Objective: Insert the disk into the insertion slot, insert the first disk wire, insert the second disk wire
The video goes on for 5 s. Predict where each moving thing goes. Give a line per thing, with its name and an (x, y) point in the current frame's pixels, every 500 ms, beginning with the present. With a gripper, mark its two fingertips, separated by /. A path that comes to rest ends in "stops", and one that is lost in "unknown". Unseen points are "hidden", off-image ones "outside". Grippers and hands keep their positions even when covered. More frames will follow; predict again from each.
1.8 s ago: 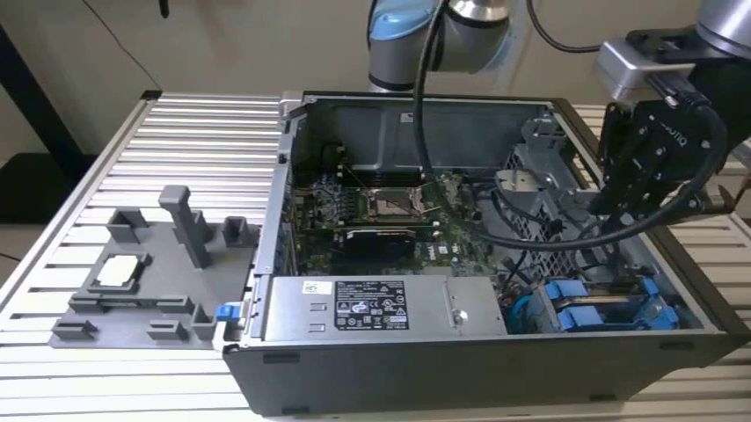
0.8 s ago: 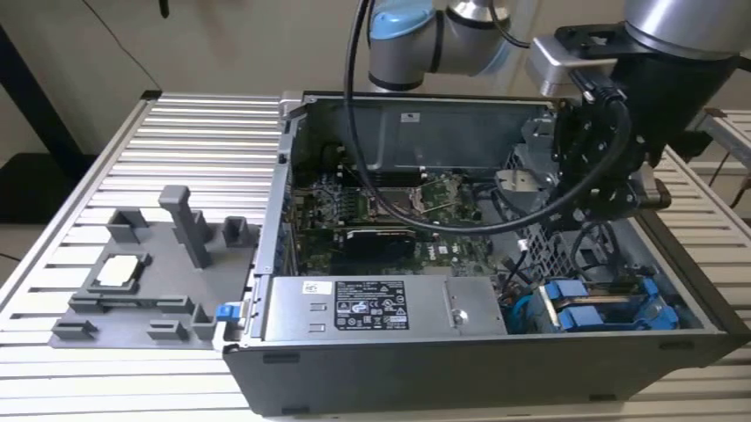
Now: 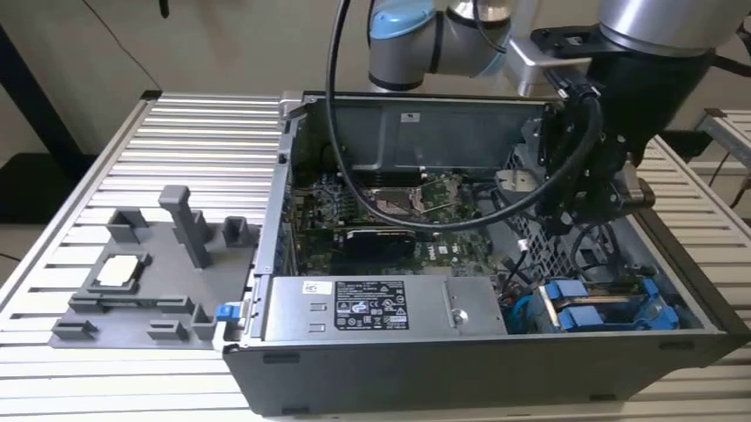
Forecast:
gripper: (547, 213)/(557, 231) (546, 214)/(556, 231) (545, 213)/(555, 229) (543, 211)/(554, 226) (543, 212)/(554, 227) (545, 219)/(557, 233) (545, 223)/(556, 237) (547, 224)/(558, 238) (548, 225)/(558, 238) stops

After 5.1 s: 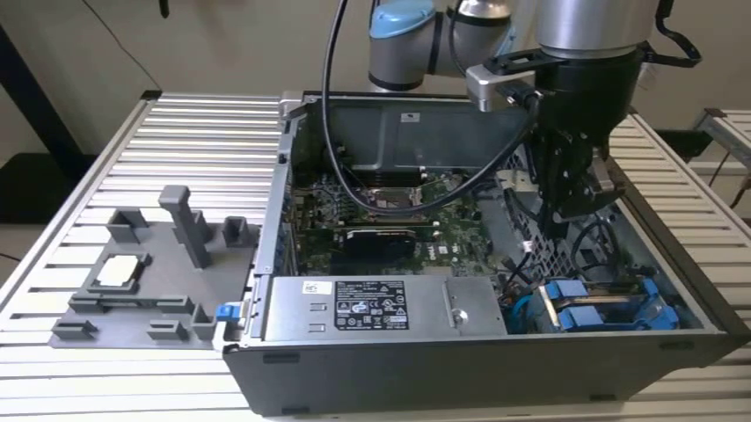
black disk power cable: (529, 239) (530, 239) (535, 241) (542, 244) (547, 247) (552, 251) (557, 254) (562, 258) (561, 256) stops
gripper: (551, 230)/(554, 233) (551, 230)/(554, 234) (559, 236)/(562, 239) (568, 243)/(571, 247) (578, 251)/(581, 255) (587, 261)/(591, 265) (597, 272)/(601, 276) (606, 277)/(610, 282) (606, 277)/(610, 281) (598, 266)/(601, 270) (591, 254)/(594, 259)

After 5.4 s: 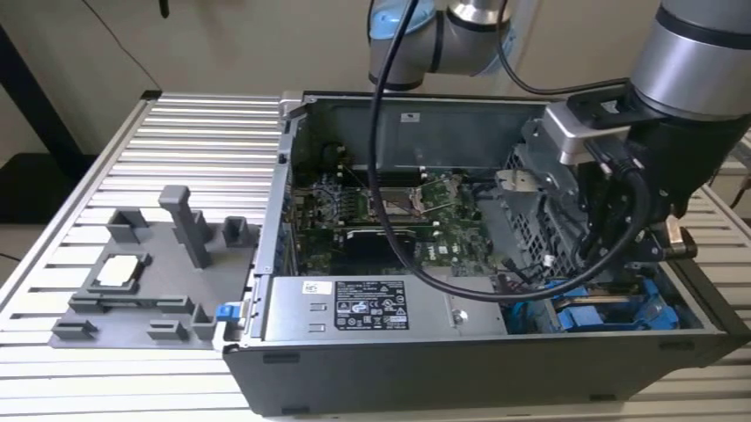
gripper: (592, 256)/(595, 261) (594, 265)/(598, 270) (597, 271)/(601, 276) (599, 270)/(602, 275) (602, 269)/(605, 274) (602, 266)/(605, 272) (602, 267)/(605, 273) stops

